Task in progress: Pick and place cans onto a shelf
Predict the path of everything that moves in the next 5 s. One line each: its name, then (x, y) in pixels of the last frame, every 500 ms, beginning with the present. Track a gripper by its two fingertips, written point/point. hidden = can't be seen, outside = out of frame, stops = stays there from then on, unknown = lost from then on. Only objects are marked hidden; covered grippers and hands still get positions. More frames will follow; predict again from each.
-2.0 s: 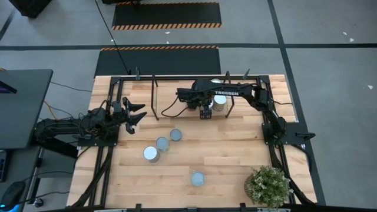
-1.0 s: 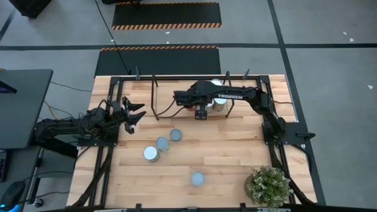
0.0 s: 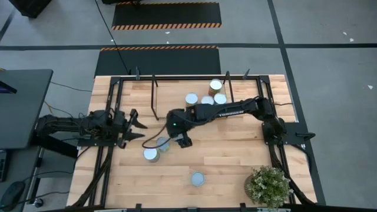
silver-topped can: (151, 154) (151, 154) (151, 154) (154, 154) (165, 154) (177, 153) (186, 151) (190, 151) (191, 153) stops
robot's left gripper: (147, 128)/(145, 135) (148, 135)/(148, 140) (136, 145)/(138, 150) (144, 153)/(146, 159) (160, 156)/(161, 162) (174, 152)/(175, 158) (180, 142)/(182, 147) (182, 149)/(183, 155) (183, 137)/(185, 142) (180, 144)/(181, 150) (181, 151)/(182, 157)
robot's right gripper: (176, 141)/(172, 126) (182, 141)/(178, 126) (183, 141)/(179, 126) (186, 141)/(180, 126) (190, 147)/(183, 133) (193, 153)/(188, 138) (198, 152)/(191, 138) (196, 143)/(191, 128) (199, 151)/(195, 136) (202, 154)/(198, 138) (199, 156)/(195, 141)

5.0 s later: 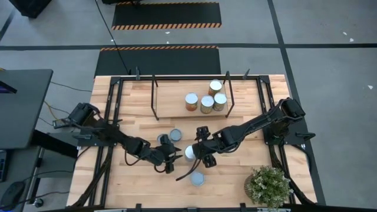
silver-topped can: (191, 154) (191, 154) (191, 154) (192, 154) (193, 154) (193, 154) (193, 154) (193, 154) (193, 154) (193, 151) (194, 138)
robot's right gripper: (199, 156)/(195, 141) (194, 159)/(193, 143) (201, 149)/(198, 134) (199, 150)/(196, 134) (202, 153)/(200, 137) (202, 152)/(199, 136) (197, 160)/(192, 144) (192, 162)/(189, 145) (193, 160)/(190, 144) (193, 158)/(190, 145) (195, 144)/(193, 129)

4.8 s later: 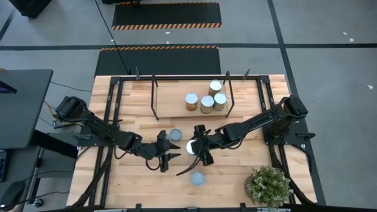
silver-topped can: (193, 148) (196, 123) (199, 99) (201, 85) (201, 88) (202, 90) stops
robot's left gripper: (180, 149)/(181, 154) (181, 139)/(182, 145) (168, 117)/(170, 123) (163, 112)/(164, 118) stops
robot's right gripper: (194, 154)/(191, 141) (198, 118)/(198, 103) (201, 91)/(203, 78) (199, 87)/(200, 75) (199, 92)/(200, 80) (201, 94)/(201, 82) (201, 94)/(202, 82) (196, 89)/(197, 76) stops

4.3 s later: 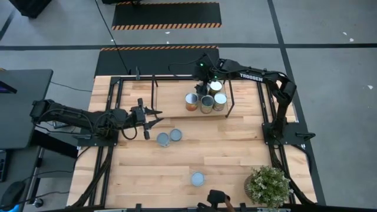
robot's left gripper: (162, 112)/(164, 118) (162, 112)/(164, 118) (162, 112)/(164, 118) (164, 108)/(166, 113) (167, 109)/(169, 114) (164, 121)/(165, 127) (159, 139)/(159, 145) (152, 140)/(155, 151) (159, 136)/(162, 147) (165, 135)/(168, 147) (170, 136)/(172, 148)
robot's right gripper: (195, 88)/(198, 75) (196, 88)/(199, 76) (188, 92)/(190, 79) (189, 94)/(191, 80) (186, 104)/(186, 90) (184, 118)/(182, 103) (183, 136)/(182, 120) (198, 141)/(197, 126) (200, 143)/(200, 127) (199, 143)/(200, 128) (195, 145)/(195, 130)

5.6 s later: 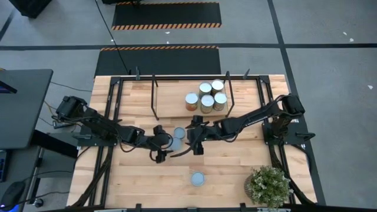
gray-topped can: (175, 144) (178, 148) (176, 150) (178, 153) (179, 154) (180, 153) (181, 153) (184, 151) (187, 149) (186, 127) (183, 92)
robot's left gripper: (172, 140)/(173, 152) (175, 142)/(175, 154) (176, 144)/(175, 156) (177, 148)/(176, 161) (179, 149)/(178, 161) (178, 150)/(177, 162) (179, 148)/(179, 159) (179, 147)/(179, 158) (179, 146)/(178, 159) (176, 141)/(176, 154) (176, 142)/(176, 154)
robot's right gripper: (185, 142)/(185, 128) (185, 145)/(184, 131) (183, 147)/(182, 133) (184, 147)/(183, 133) (186, 147)/(185, 133) (188, 152)/(187, 137) (187, 159)/(186, 145) (181, 159)/(180, 145) (184, 156)/(182, 144) (187, 137)/(187, 124) (180, 95)/(182, 83)

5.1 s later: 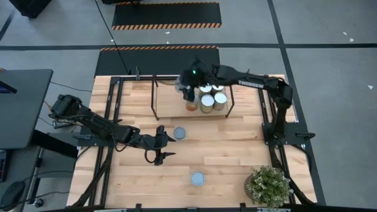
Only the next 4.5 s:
gray-topped can: (183, 84) (188, 84) (190, 86) (192, 88) (192, 90) stops
robot's left gripper: (175, 142)/(175, 154) (175, 141)/(175, 153) (175, 141)/(175, 153) (175, 141)/(175, 153) (175, 141)/(175, 153) (175, 141)/(175, 153) (175, 141)/(175, 153) (175, 141)/(175, 153) (175, 141)/(175, 153) (174, 129)/(177, 140)
robot's right gripper: (179, 90)/(182, 78) (185, 87)/(188, 77) (188, 90)/(192, 81) (188, 91)/(191, 82) (188, 92)/(192, 82) (189, 93)/(192, 83) (190, 93)/(193, 83) (191, 95)/(194, 85) (191, 95)/(194, 83) (189, 93)/(193, 80)

